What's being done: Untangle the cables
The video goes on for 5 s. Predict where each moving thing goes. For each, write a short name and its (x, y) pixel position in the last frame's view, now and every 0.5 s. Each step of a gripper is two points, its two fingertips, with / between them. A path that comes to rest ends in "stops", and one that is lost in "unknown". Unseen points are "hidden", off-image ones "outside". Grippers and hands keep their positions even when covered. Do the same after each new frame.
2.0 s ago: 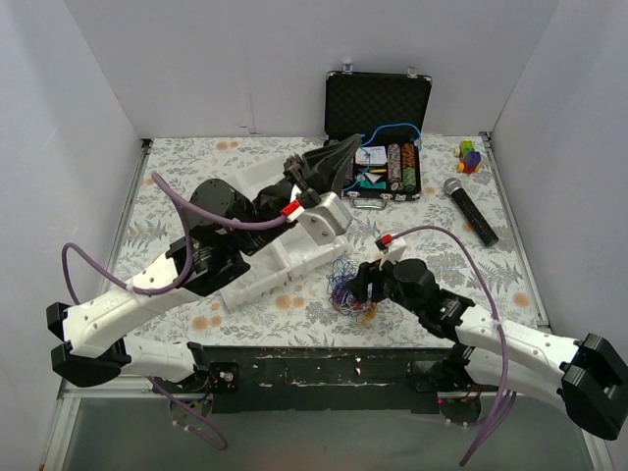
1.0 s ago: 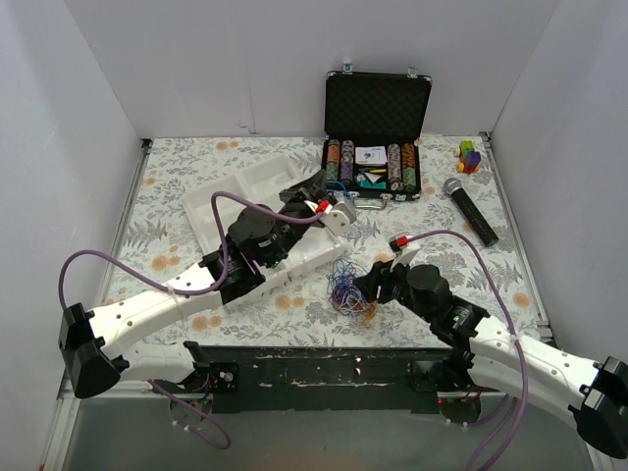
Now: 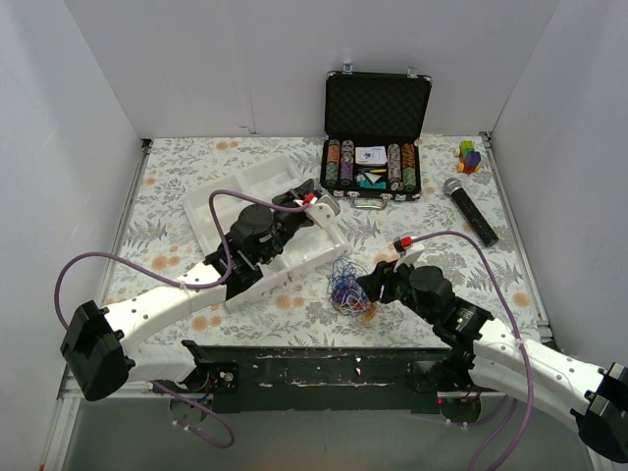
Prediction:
short blue cable: (321, 207) (325, 212) (315, 223) (307, 237) (304, 240) (304, 240) (304, 240) hidden hidden hidden hidden
robot's left gripper: (312, 179)/(314, 182) (310, 173)/(313, 176) (310, 190)/(312, 192) (306, 212)/(307, 214) (314, 229)/(315, 232) (308, 243)/(310, 246) (311, 227)/(321, 246) (320, 213)/(333, 232) (342, 251)/(346, 277) (357, 258)/(355, 279) (365, 260)/(360, 275)
robot's right gripper: (358, 278)/(371, 273) (358, 278)/(371, 273) (358, 278)/(371, 273) (357, 279)/(371, 274) (358, 278)/(371, 273) (358, 277)/(371, 272) (358, 278)/(371, 272) (358, 278)/(371, 273) (364, 279)/(378, 274) (374, 279)/(388, 275) (376, 280)/(390, 276)

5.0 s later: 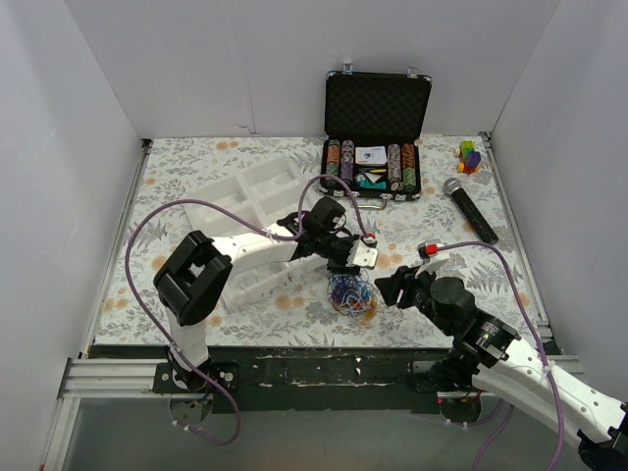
long blue cable: (348, 287) (348, 285) (352, 271) (353, 255) (351, 234) (348, 213) (340, 191) (314, 163) (296, 152) (320, 167) (323, 178)
curly blue cable: (349, 290) (349, 289) (349, 286) (351, 283) (354, 280) (356, 276) (356, 275) (343, 276) (317, 284) (301, 318) (291, 340)
robot's left gripper: (364, 262)/(360, 275) (362, 263)/(361, 265) (366, 238)/(366, 241) (369, 204)/(370, 208) (367, 165)/(368, 169) (349, 97)/(351, 101) (309, 42)/(314, 46) outside (271, 21)/(278, 24) (312, 50)/(316, 53) (317, 80)/(320, 82)
robot's right gripper: (376, 280)/(390, 276) (375, 280)/(391, 276) (364, 274)/(385, 265) (344, 275)/(365, 262) (345, 286)/(365, 276) (351, 294)/(372, 287) (357, 302)/(375, 297) (361, 300)/(374, 297) (364, 297)/(380, 294) (357, 260)/(377, 254) (361, 273)/(379, 265)

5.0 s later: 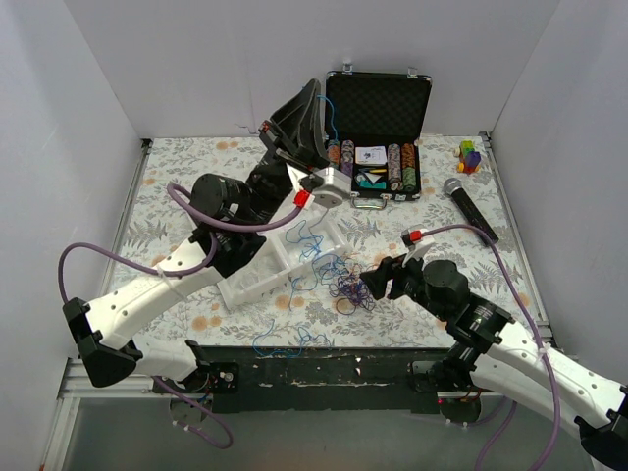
long blue cable: (320, 179) (291, 177) (302, 183) (304, 184) (306, 185) (308, 186) (308, 185) (309, 184) (311, 186) (311, 202) (309, 223)
robot's left gripper: (315, 78)/(318, 81) (280, 67)/(283, 69) (292, 84)/(295, 86) (297, 81)/(300, 83) (299, 104)/(302, 106) (297, 92)/(300, 94) (297, 87)/(301, 89) (302, 103)/(305, 105) (298, 88)/(301, 90) (296, 110)/(299, 112) (302, 161)/(304, 163)

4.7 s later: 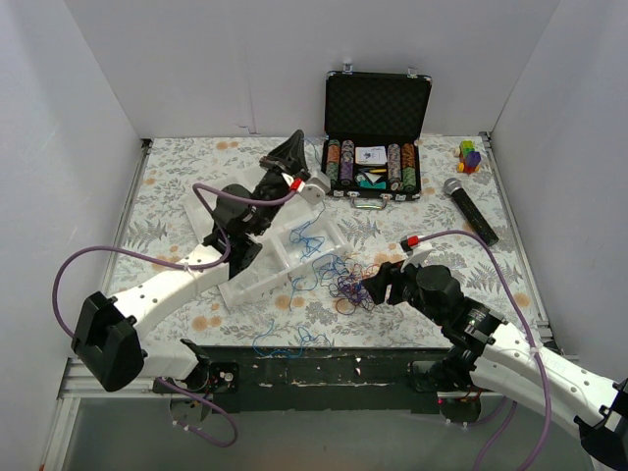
long blue cable: (311, 209) (307, 234) (309, 235) (310, 237) (307, 242) stops
robot's left gripper: (300, 130)/(303, 132) (303, 174)/(304, 176) (299, 184)/(301, 186) (290, 179)/(292, 181) (289, 192)/(290, 194) (295, 215)/(296, 218) (305, 229)/(305, 232) (297, 230)/(298, 233) (298, 235)/(298, 237) (299, 233)/(300, 239) (304, 206)/(314, 235)
robot's right gripper: (363, 280)/(381, 274) (363, 280)/(382, 273) (362, 278)/(380, 272) (330, 251)/(346, 244) (327, 239)/(337, 235) (326, 243)/(333, 240) (333, 232)/(341, 229) (328, 240)/(335, 238) (322, 236)/(330, 234) (317, 237)/(323, 236) (311, 235)/(317, 234)

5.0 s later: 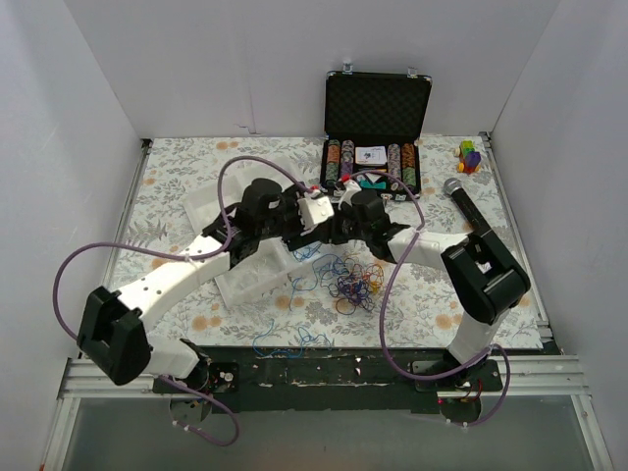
curly blue cable: (291, 340) (291, 340) (291, 340) (291, 340) (288, 340) (283, 339) (279, 337) (279, 337) (279, 315) (288, 256) (299, 218)
robot's left gripper: (305, 203)/(315, 233) (281, 161)/(309, 195) (252, 150)/(284, 177) (240, 162)/(271, 190) (231, 176)/(262, 203) (227, 185)/(258, 212) (227, 187)/(256, 212) (226, 186)/(256, 212) (223, 187)/(254, 213) (217, 178)/(250, 200) (205, 171)/(246, 190)
robot's right gripper: (310, 234)/(316, 233) (304, 236)/(311, 234) (305, 226)/(320, 218) (305, 328)/(317, 304) (299, 354)/(313, 327) (302, 336)/(304, 332) (300, 316)/(304, 310) (291, 332)/(306, 313) (295, 314)/(295, 314) (299, 216)/(299, 216) (310, 194)/(310, 194)

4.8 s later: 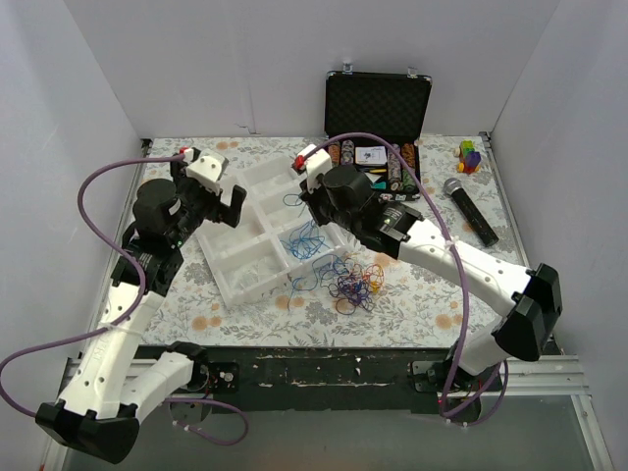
curly blue cable: (298, 216) (300, 224) (301, 231) (302, 239) stops
tangled multicoloured cable bundle: (347, 285) (347, 285) (347, 285) (347, 285) (347, 285) (347, 285) (347, 285) (349, 289) (353, 295) (357, 301) (361, 308)
robot's left gripper: (207, 171)/(246, 191) (206, 173)/(247, 192) (207, 174)/(247, 193) (210, 177)/(249, 196) (216, 183)/(253, 206) (236, 209)/(264, 241) (246, 218)/(270, 251) (245, 218)/(269, 251) (248, 219)/(271, 252) (256, 231)/(276, 264) (304, 252)/(314, 288)
robot's right gripper: (307, 198)/(307, 198) (311, 196)/(311, 196) (312, 212)/(312, 212) (312, 227)/(312, 227) (312, 240)/(313, 239) (302, 230)/(315, 221) (334, 272)/(347, 263) (360, 294)/(371, 289) (356, 268)/(371, 262) (342, 296)/(359, 289) (360, 305)/(375, 300)

